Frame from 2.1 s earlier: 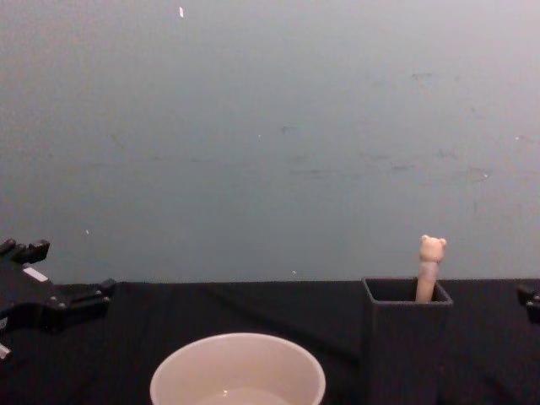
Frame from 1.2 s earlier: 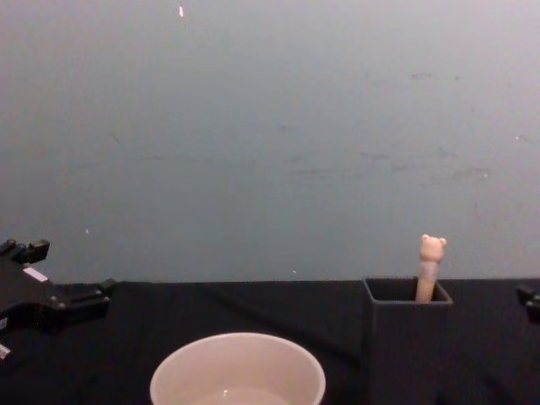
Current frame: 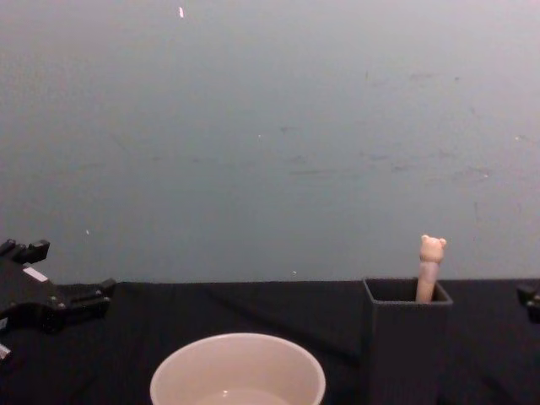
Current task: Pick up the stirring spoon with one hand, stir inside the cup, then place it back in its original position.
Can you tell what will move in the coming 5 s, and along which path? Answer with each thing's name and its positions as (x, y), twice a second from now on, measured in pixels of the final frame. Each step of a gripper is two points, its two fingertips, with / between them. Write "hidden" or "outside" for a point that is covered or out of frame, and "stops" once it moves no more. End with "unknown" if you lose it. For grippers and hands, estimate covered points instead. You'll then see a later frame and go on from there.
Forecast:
spoon with bear-head handle: (420, 321) (420, 321) (420, 321) (420, 321) (420, 321) (420, 321) (420, 321) (419, 322) (418, 322) (420, 277) (424, 202)
robot's right gripper: (527, 294)/outside (527, 294)/outside (518, 280)/outside (486, 271)/(534, 254) (431, 277)/(467, 253) (400, 274)/(434, 249) (400, 274)/(433, 249) (406, 268)/(426, 252) (416, 263)/(423, 258) (409, 240)/(417, 234) (430, 141)/(438, 134)

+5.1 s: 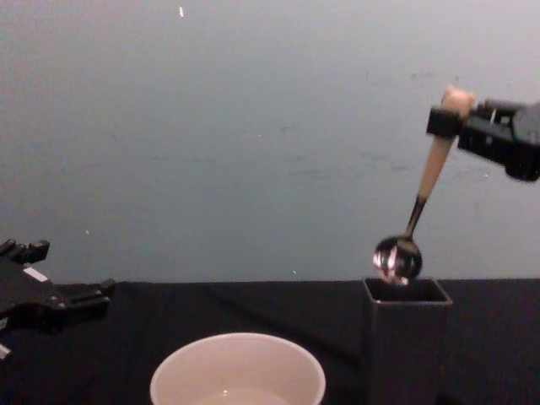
spoon with bear-head handle: (425, 187) (364, 211) (303, 235) (262, 266) (249, 308) (248, 328) (269, 337) (258, 355) (238, 357) (253, 339) (263, 346)
robot's right gripper: (435, 119)/(444, 112) (397, 92)/(406, 85) (302, 148)/(312, 139) (252, 209)/(262, 197) (240, 255)/(251, 242) (236, 280)/(246, 266) (263, 275)/(273, 262) (257, 316)/(267, 299) (217, 300)/(228, 285) (242, 282)/(253, 269) (274, 289)/(284, 275)

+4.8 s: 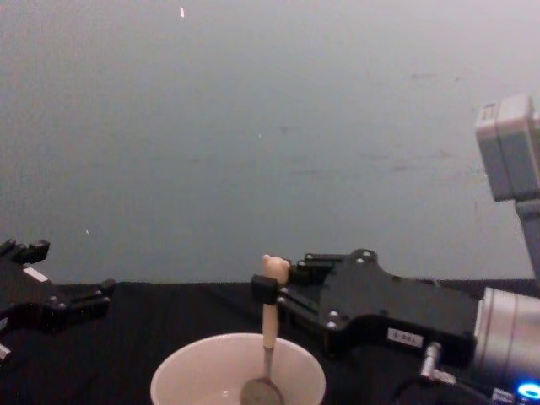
spoon with bear-head handle: (269, 339) (254, 356) (244, 366) (260, 353) (276, 339) (265, 359) (253, 346) (256, 334) (278, 342) (251, 363) (246, 338)
robot's right gripper: (260, 284)/(270, 271) (280, 305)/(289, 290) (227, 309)/(237, 293) (235, 281)/(246, 268) (262, 276)/(272, 263) (266, 303)/(276, 288) (220, 291)/(232, 276) (252, 275)/(262, 263) (276, 277)/(287, 265) (246, 309)/(257, 293) (218, 281)/(230, 268)

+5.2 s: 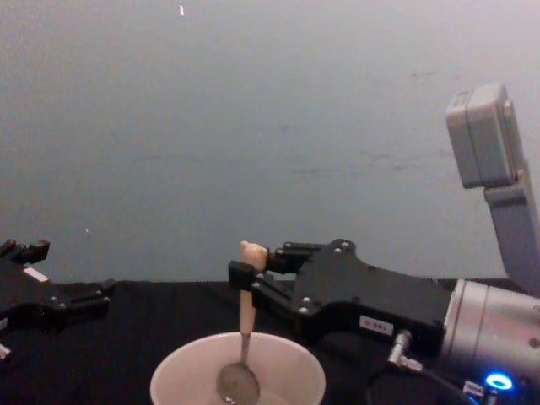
spoon with bear-head handle: (246, 325) (263, 316) (298, 221) (372, 154) (435, 167) (441, 208) (430, 256) (421, 292) (418, 314) (418, 317) (419, 318)
robot's right gripper: (236, 271)/(247, 258) (257, 260)/(268, 248) (288, 167)/(298, 155) (385, 68)/(395, 58) (450, 100)/(458, 90) (454, 139)/(462, 130) (435, 191)/(443, 181) (422, 234)/(431, 227) (417, 254)/(426, 247) (416, 258)/(425, 250) (406, 262)/(429, 243)

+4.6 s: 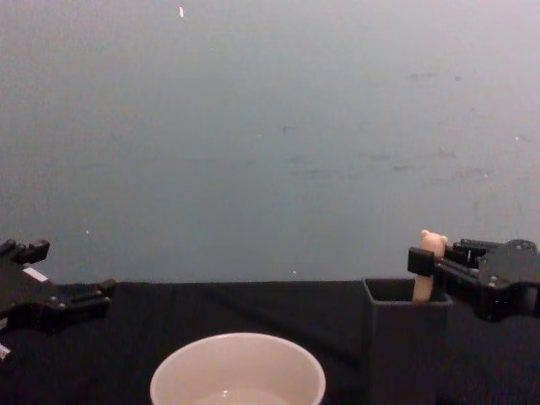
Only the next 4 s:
robot's right gripper: (416, 258)/(426, 250) (404, 263)/(431, 241) (399, 270)/(439, 236) (442, 151)/(495, 131) (466, 269)/(525, 246) (465, 274)/(524, 251) (466, 269)/(524, 246) stops

